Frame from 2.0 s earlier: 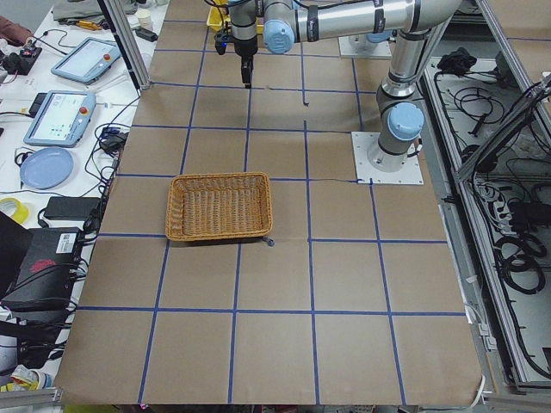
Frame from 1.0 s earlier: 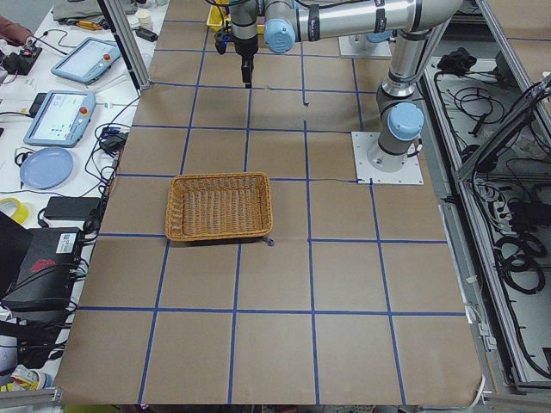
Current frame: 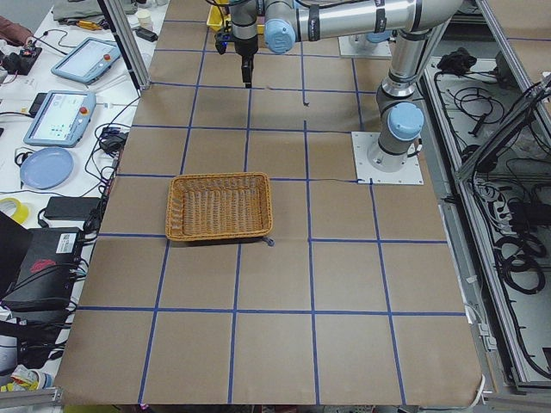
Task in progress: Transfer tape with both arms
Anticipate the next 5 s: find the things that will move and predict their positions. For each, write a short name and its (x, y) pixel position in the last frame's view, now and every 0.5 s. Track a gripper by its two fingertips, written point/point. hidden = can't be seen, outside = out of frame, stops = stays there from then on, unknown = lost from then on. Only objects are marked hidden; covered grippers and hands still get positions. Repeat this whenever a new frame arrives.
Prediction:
yellow tape roll: hidden hidden hidden hidden hidden hidden hidden hidden hidden (236, 39) (237, 50)
robot's right gripper: outside outside outside outside outside (250, 10)/(244, 2) (254, 13)/(252, 10) (249, 3)/(248, 1) outside (229, 22)/(228, 19) (235, 58)/(235, 55)

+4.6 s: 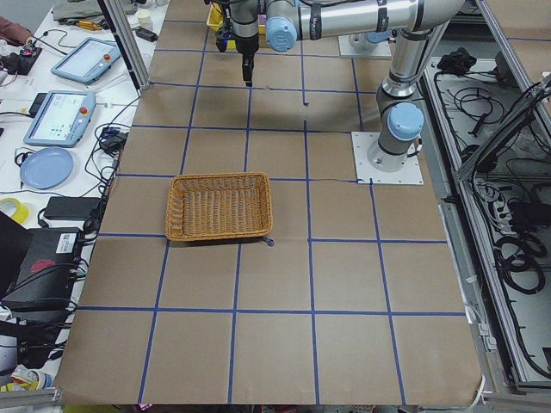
yellow tape roll: (236, 39) (238, 54) (240, 68) (242, 83) (242, 84) (243, 83) (243, 83) (243, 84) (242, 84) (241, 85) (237, 85)
robot's left gripper: (250, 86)/(251, 69) (250, 88)/(251, 70) (250, 88)/(251, 70) (252, 91)/(253, 73) (253, 90)/(254, 72) (252, 78)/(251, 62) (241, 81)/(240, 65) (237, 90)/(236, 74) (243, 96)/(243, 80) (248, 99)/(247, 88) (242, 94)/(242, 90)
robot's right gripper: (230, 31)/(230, 28) (237, 65)/(237, 62) (244, 77)/(244, 74) (243, 78)/(242, 69) (239, 46)/(239, 33) (258, 1)/outside outside outside stops

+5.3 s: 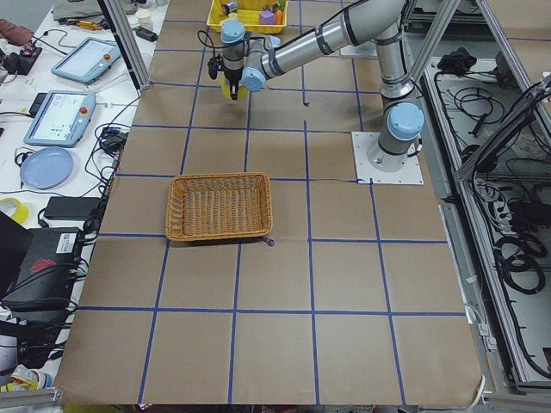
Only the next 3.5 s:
yellow tape roll: (234, 86) (227, 121) (224, 155) (230, 186) (231, 199) (230, 202) stops
robot's left gripper: (234, 100)/(234, 96) (222, 129)/(223, 125) (222, 176)/(223, 171) (230, 208)/(231, 203) (223, 217)/(227, 204) (217, 187)/(222, 166) (230, 113)/(229, 94) (244, 86)/(244, 67)

